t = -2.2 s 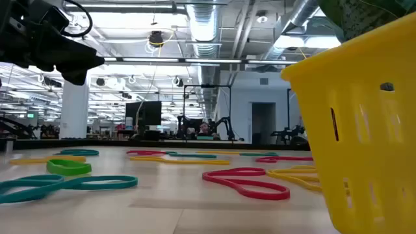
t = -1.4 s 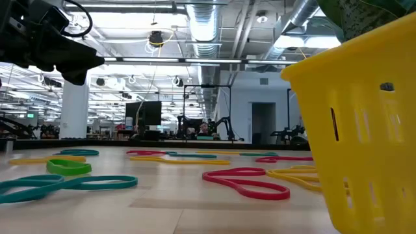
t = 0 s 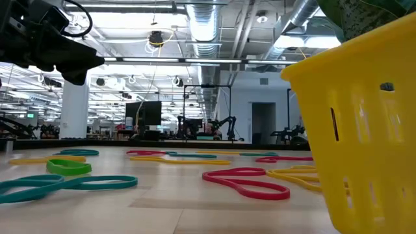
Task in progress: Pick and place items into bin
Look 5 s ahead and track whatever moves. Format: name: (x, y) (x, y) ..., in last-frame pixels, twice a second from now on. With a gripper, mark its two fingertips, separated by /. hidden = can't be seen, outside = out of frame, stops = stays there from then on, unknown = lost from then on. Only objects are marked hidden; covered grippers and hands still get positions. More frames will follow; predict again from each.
robot's left gripper: (103, 62)/(95, 55) (104, 62)/(98, 56) (104, 63)/(98, 55) (106, 65)/(102, 56) (111, 61)/(109, 53) (109, 29)/(109, 23) (118, 39)/(119, 34) (122, 48)/(122, 43) stops
robot's right gripper: (353, 38)/(347, 42) (353, 38)/(347, 42) (353, 38)/(347, 42) (345, 35)/(340, 40) (332, 38)/(329, 42) (320, 42)/(319, 45) (294, 90)/(294, 92) (291, 136)/(290, 137) (291, 156)/(290, 156) (288, 159)/(287, 159) (283, 158)/(283, 158)

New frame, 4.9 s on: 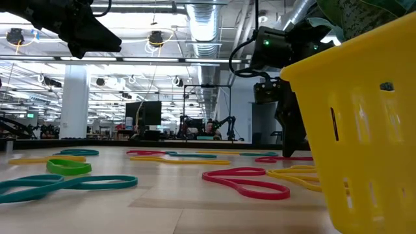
red rubber band: (287, 159) (287, 159) (287, 159) (258, 132) (232, 102) (218, 87) (203, 74) (187, 61) (255, 45) (344, 27) (361, 108)
robot's left gripper: (121, 49)/(122, 44) (121, 51)/(121, 46) (121, 51)/(121, 46) (121, 53)/(122, 47) (162, 22)/(159, 12) (203, 50)/(204, 40) (211, 57)/(212, 54) (209, 36)/(209, 36) outside outside outside
robot's right gripper: (286, 159)/(286, 159) (277, 157)/(276, 156) (282, 169)/(281, 168) (236, 122)/(236, 122) (208, 51)/(208, 51) (208, 52)/(208, 52) (209, 52)/(209, 52) (216, 39)/(218, 42) (268, 64)/(272, 64) (288, 80)/(292, 79) (290, 74)/(295, 74)

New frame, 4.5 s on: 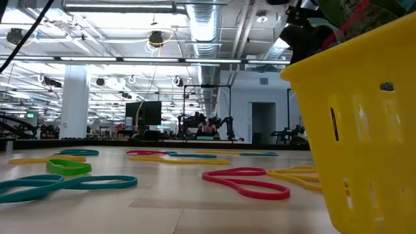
red rubber band: (344, 27) (361, 108) (378, 189) (381, 205) stops
robot's left gripper: outside outside outside outside (139, 3)/outside (115, 13)/(110, 3) (114, 13)/(110, 4) (114, 13)/(110, 4) (115, 14)/(111, 4) (115, 17)/(112, 8) (114, 23)/(110, 14)
robot's right gripper: (288, 80)/(292, 79) (290, 74)/(295, 74) (309, 85)/(314, 85) (370, 100)/(375, 99) (398, 133)/(404, 132) (405, 163)/(412, 160) (401, 167)/(406, 165) (399, 165)/(400, 165) (376, 118)/(376, 118) (316, 47)/(316, 47) outside

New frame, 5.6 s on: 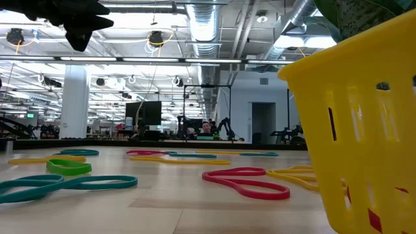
green leafy plant: (358, 18) (347, 19) (337, 19) (340, 19) (347, 19) (352, 19) stops
robot's left gripper: (114, 23)/(111, 14) (114, 23)/(111, 14) (115, 23)/(112, 14) (116, 26)/(114, 17) (116, 26)/(114, 17) (112, 43)/(110, 36) (117, 57)/(116, 51) (118, 73)/(118, 68) (123, 76)/(123, 71) stops
robot's right gripper: outside outside outside outside outside outside (259, 45)/(257, 48) (254, 118)/(253, 119) (264, 145)/(263, 145) (268, 158)/(267, 157) (256, 153)/(255, 153)

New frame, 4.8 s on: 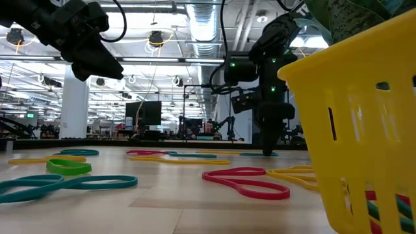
red rubber band: (384, 211) (384, 211) (382, 211) (378, 211) (374, 211) (374, 211) (370, 215) stops
teal rubber band: (259, 154) (243, 92) (224, 13) hidden hidden (268, 199) (261, 205) stops
yellow plastic basket: (359, 125) (359, 125) (358, 125) (355, 124) (352, 123) (351, 122) (346, 119) stops
green leafy plant: (352, 19) (352, 19) (355, 19) (361, 17) (367, 16) (373, 16) (375, 17) (370, 23) stops
teal rubber band: (391, 212) (391, 212) (389, 211) (384, 210) (378, 209) (377, 210) (373, 215) stops
robot's left gripper: (123, 76)/(123, 71) (126, 72)/(126, 66) (130, 65)/(130, 59) (130, 64)/(130, 57) (130, 64)/(130, 57) (130, 65)/(131, 58) (131, 67)/(131, 60) (130, 102)/(130, 99) (146, 152)/(148, 151) (154, 152)/(155, 151) (150, 156)/(151, 156)
robot's right gripper: (268, 160)/(267, 159) (229, 84)/(229, 84) outside outside outside outside outside outside (227, 9)/(227, 11) (221, 69)/(221, 70) (225, 77)/(225, 78)

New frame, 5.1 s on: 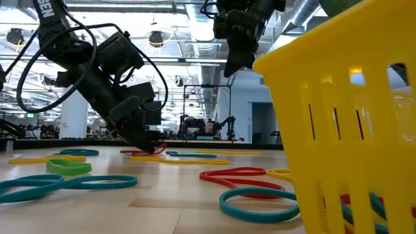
red rubber band: (144, 151) (174, 47) hidden hidden hidden hidden (309, 58) stops
robot's left gripper: (151, 155)/(151, 155) (168, 26)/(168, 26) outside outside outside outside outside outside outside outside (333, 33)/(333, 33)
robot's right gripper: (227, 78)/(227, 79) (243, 51)/(243, 51) (254, 18)/(254, 18) (257, 32)/(257, 32) (254, 32)/(254, 32) (255, 32)/(255, 32) (255, 32)/(255, 32) (268, 12)/(268, 12) outside outside outside

